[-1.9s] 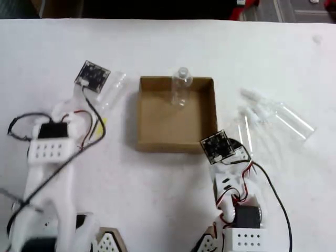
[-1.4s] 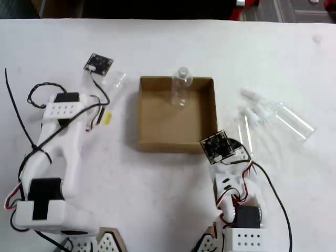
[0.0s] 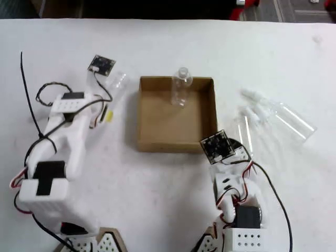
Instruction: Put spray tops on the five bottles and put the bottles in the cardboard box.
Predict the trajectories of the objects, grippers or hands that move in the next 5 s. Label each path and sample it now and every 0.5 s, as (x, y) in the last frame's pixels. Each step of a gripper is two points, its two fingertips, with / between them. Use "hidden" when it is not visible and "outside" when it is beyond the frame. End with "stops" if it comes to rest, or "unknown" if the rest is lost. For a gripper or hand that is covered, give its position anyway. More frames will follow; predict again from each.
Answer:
clear plastic bottle: (110, 96) (106, 94) (102, 91) (101, 89) (112, 89) (122, 89) (134, 99) (146, 108) (156, 114) (165, 121) (171, 126)
left gripper: (99, 107)/(111, 114) (96, 106)/(109, 112) (94, 104)/(106, 109) (93, 104)/(105, 109) (98, 111)/(111, 115) (103, 118)/(116, 121) (114, 123)/(127, 129) (124, 128)/(137, 136) (132, 132)/(145, 141) (141, 135)/(152, 146) (147, 138)/(158, 150)
right gripper: (219, 140)/(226, 138) (219, 140)/(226, 138) (219, 140)/(226, 138) (219, 140)/(226, 138) (219, 140)/(226, 138) (219, 140)/(226, 139) (224, 126)/(233, 123) (225, 114)/(235, 110) (211, 114)/(219, 111) (197, 114)/(203, 111) (184, 114)/(188, 112)

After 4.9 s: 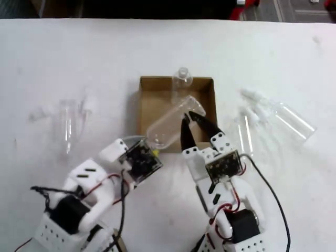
clear plastic bottle: (172, 126) (167, 126) (163, 127) (162, 129) (156, 129) (146, 110) (155, 98) (159, 93) stops
left gripper: (148, 138)/(159, 150) (145, 138)/(156, 150) (142, 139)/(154, 151) (141, 141)/(153, 153) (132, 143)/(144, 155) (128, 126)/(140, 135) (143, 95)/(154, 103) (151, 83)/(161, 92) (152, 82)/(162, 91) (152, 82)/(162, 91) (148, 83)/(159, 93)
right gripper: (185, 113)/(190, 111) (180, 117)/(184, 115) (183, 118)/(187, 116) (200, 112)/(206, 110) (228, 100)/(232, 100) (232, 99)/(236, 99) (228, 100)/(233, 100) (223, 100)/(227, 100) (223, 101)/(227, 101) (221, 102)/(225, 102) (219, 101)/(224, 101)

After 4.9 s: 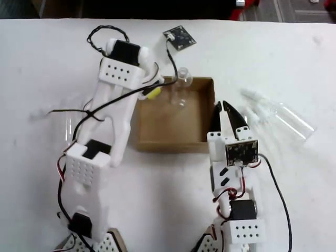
clear plastic bottle: (159, 93) (157, 95) (156, 95) (154, 95) (152, 97) (150, 99) (151, 108) (152, 115) stops
left gripper: (149, 82)/(160, 92) (147, 86)/(158, 96) (146, 86)/(157, 95) (145, 86)/(156, 95) (143, 86)/(155, 96) (141, 83)/(156, 96) (139, 79)/(156, 92) (129, 80)/(146, 92) (140, 104)/(156, 116) (143, 110)/(159, 120) (149, 116)/(165, 130)

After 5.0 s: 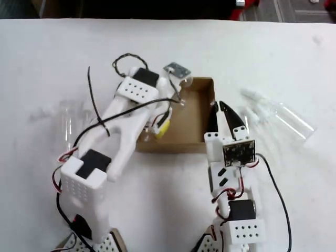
clear plastic bottle: (153, 117) (151, 116) (146, 111) (145, 108) (145, 108) (145, 108) (145, 108) (145, 108) (145, 107) (145, 105) (144, 99)
cardboard box: (176, 114) (175, 115) (171, 114) stops
left gripper: (149, 116)/(165, 130) (149, 118)/(163, 130) (145, 119)/(156, 128) (139, 109)/(151, 115) (140, 111)/(154, 118) (142, 113)/(158, 120) (142, 116)/(160, 122) (141, 117)/(159, 123) (141, 116)/(160, 121) (142, 115)/(160, 119) (142, 110)/(155, 113)

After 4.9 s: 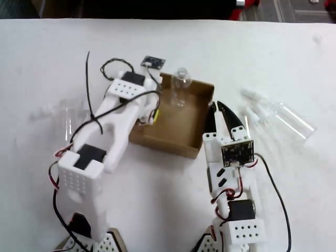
clear plastic bottle: (145, 104) (136, 80) (96, 70) (81, 70) (83, 76) (80, 77) (77, 77) stops
left gripper: (143, 114)/(157, 117) (134, 94)/(148, 97) (95, 97)/(111, 98) (81, 99)/(97, 99) (84, 101)/(99, 100) (82, 102)/(97, 99) (79, 101)/(95, 99) stops
right gripper: (214, 102)/(218, 101) (214, 102)/(218, 101) (214, 102)/(218, 101) (212, 103)/(217, 103) (210, 106)/(215, 105) (209, 110)/(216, 109) (209, 115)/(217, 114) (209, 117)/(219, 116) (206, 115)/(218, 114) (201, 120)/(211, 119) (204, 122)/(210, 120)

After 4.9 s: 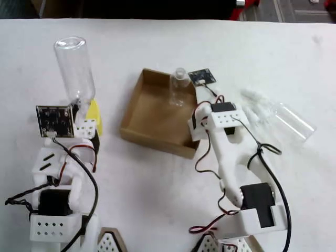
clear plastic bottle: (75, 77) (75, 77) (75, 77) (75, 77) (75, 77) (75, 77) (82, 77) (103, 83) (130, 94) (152, 104) (148, 104)
cardboard box: (167, 113) (175, 115) (177, 116) (179, 117) stops
left gripper: (77, 101)/(93, 98) (77, 101)/(93, 98) (77, 101)/(93, 98) (77, 101)/(93, 98) (77, 101)/(93, 98) (77, 101)/(93, 98) (82, 101)/(98, 99) (96, 105)/(112, 107) (116, 115)/(130, 121) (130, 124)/(143, 133) (126, 125)/(139, 134)
right gripper: (202, 123)/(208, 121) (214, 120)/(218, 118) (215, 121)/(219, 118) (216, 121)/(221, 119) (214, 120)/(223, 116) (217, 106)/(226, 101) (224, 98)/(234, 92) (213, 99)/(223, 94) (173, 97)/(182, 93) (144, 95)/(151, 91) (157, 90)/(163, 87)

